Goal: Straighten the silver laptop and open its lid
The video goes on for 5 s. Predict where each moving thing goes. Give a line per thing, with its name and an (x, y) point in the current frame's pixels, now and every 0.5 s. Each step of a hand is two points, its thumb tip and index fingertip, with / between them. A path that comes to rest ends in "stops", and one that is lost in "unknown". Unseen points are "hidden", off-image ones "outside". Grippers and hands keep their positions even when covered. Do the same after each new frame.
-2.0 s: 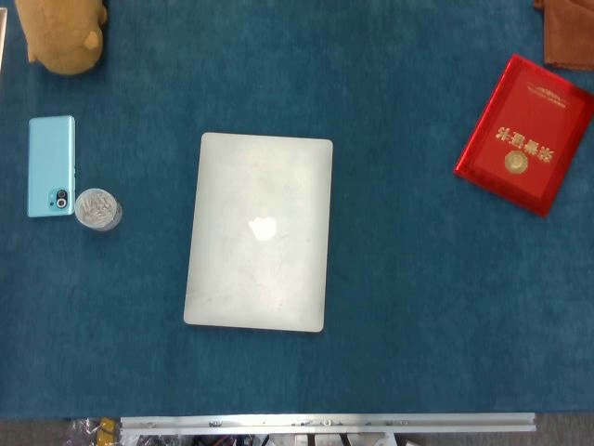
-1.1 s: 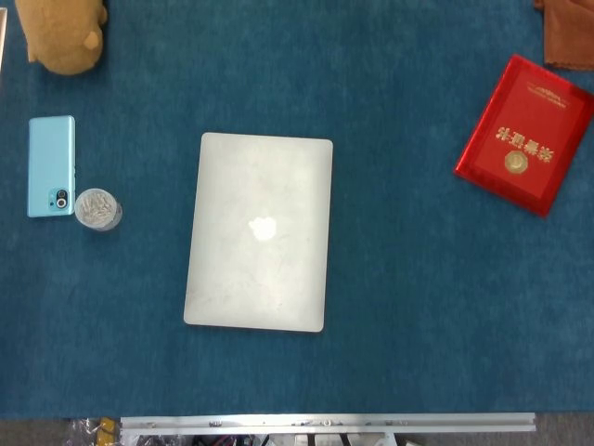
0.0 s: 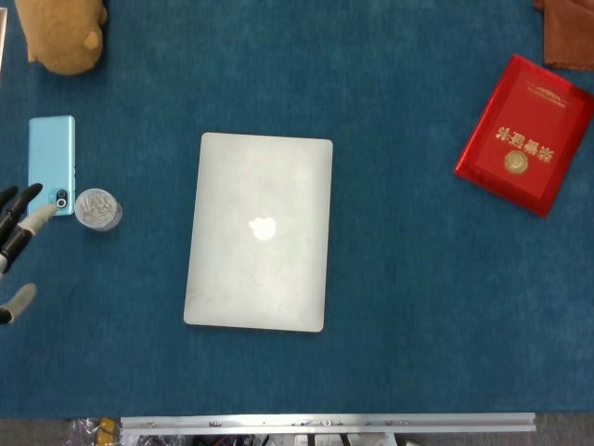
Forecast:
silver laptop: (261, 231) (261, 231) (261, 231) (261, 231) (261, 231) (261, 231) (259, 231) (250, 232) (241, 232) stops
left robot hand: (33, 287)/(56, 206) (16, 281)/(31, 198) (0, 289)/(5, 202) (0, 295)/(2, 211) (0, 298)/(2, 215) outside outside outside outside outside (33, 304)/(71, 231)
right robot hand: outside (540, 202)/(531, 98) (454, 195)/(415, 108) (411, 184)/(362, 104) (375, 177)/(322, 102) (350, 177)/(294, 110) (333, 177)/(277, 113) (317, 176)/(262, 115) (301, 170)/(244, 107) (296, 155)/(238, 86) (316, 120)/(266, 40)

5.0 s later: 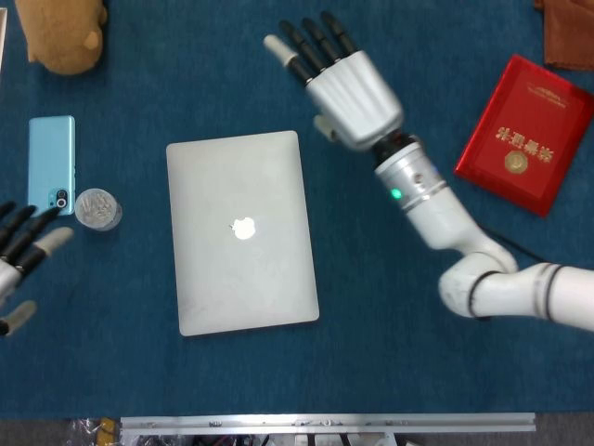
silver laptop: (241, 232) (241, 232) (241, 232) (241, 232) (241, 232) (241, 232) (241, 232) (241, 232) (243, 232) (252, 232) (262, 228)
left robot hand: (33, 304)/(71, 231) (96, 313)/(147, 253) (136, 321)/(194, 273) (140, 312)/(197, 264) (145, 314)/(200, 268) (163, 312)/(216, 267) (170, 311)/(222, 268) (172, 312)/(223, 269) (181, 314)/(232, 271) (198, 319)/(249, 277) (219, 321)/(270, 280)
right robot hand: (316, 120)/(266, 40) (432, 92)/(410, 0) (519, 100)/(513, 0) (540, 137)/(535, 25) (567, 164)/(571, 56) (585, 165)/(592, 58) (592, 168)/(592, 61) outside outside outside outside

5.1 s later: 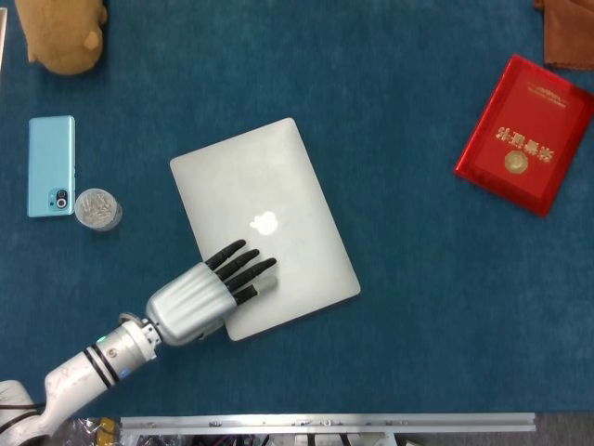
silver laptop: (264, 228) (271, 221) (277, 216) (283, 209) (290, 202) (294, 199) stops
left robot hand: (223, 321)/(275, 281) (239, 318)/(293, 278) (253, 314)/(307, 273) (265, 307)/(319, 265) (280, 299)/(333, 257) (278, 289)/(333, 248) (262, 268)/(319, 224) (264, 239)/(317, 192) (271, 216)/(317, 169) (273, 189)/(305, 139) (271, 182)/(304, 119)

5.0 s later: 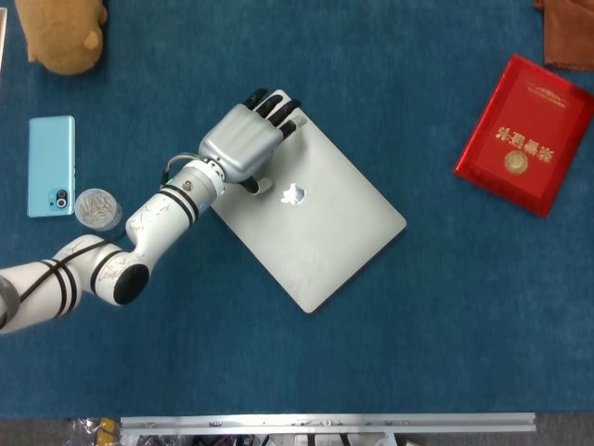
silver laptop: (294, 199) (294, 199) (294, 199) (294, 199) (294, 199) (295, 198) (297, 197) (303, 194) (307, 191) stops
left robot hand: (271, 182)/(304, 119) (245, 199)/(286, 139) (215, 253)/(263, 196) (237, 289)/(285, 234) (265, 299)/(314, 247) (280, 294)/(328, 243) (293, 291)/(341, 240) (305, 287)/(353, 235) (307, 276)/(355, 223) (280, 244)/(326, 186) (290, 210)/(312, 145)

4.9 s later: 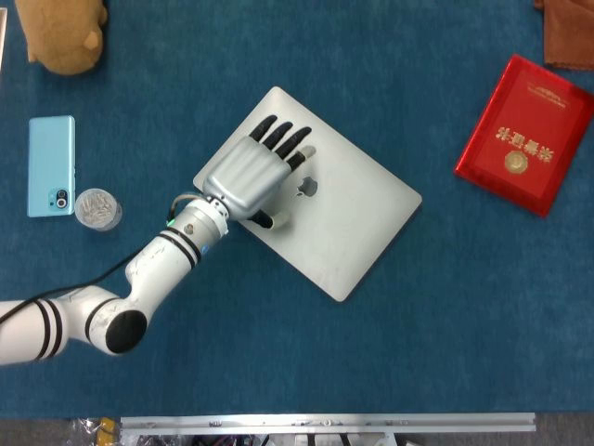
silver laptop: (307, 191) (307, 191) (307, 191) (307, 191) (307, 191) (307, 192) (304, 193) (298, 195) (293, 196) stops
left robot hand: (288, 216)/(314, 150) (301, 190)/(305, 127) (327, 178)/(316, 122) (332, 168)/(316, 115) (340, 166)/(325, 114) (343, 162)/(326, 113) (335, 159)/(316, 112) (318, 156)/(298, 109) (294, 150)/(273, 104) (301, 150)/(279, 103) (309, 154)/(287, 110)

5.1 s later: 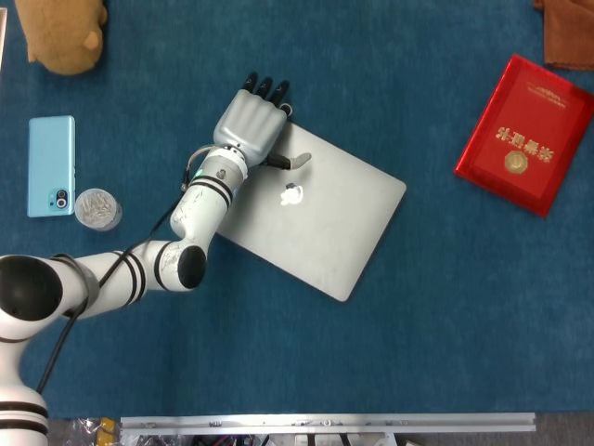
silver laptop: (291, 199) (286, 203) (278, 209) (271, 214) (266, 218) (265, 219) (265, 219) (265, 220) (262, 226) stops
left robot hand: (310, 155)/(289, 111) (296, 158)/(274, 115) (277, 163)/(254, 120) (257, 165)/(232, 124) (235, 170)/(209, 130) (216, 176)/(188, 137) (236, 163)/(209, 121) (239, 176)/(213, 136) (226, 184)/(200, 144) (215, 180)/(196, 125) (208, 167)/(200, 91)

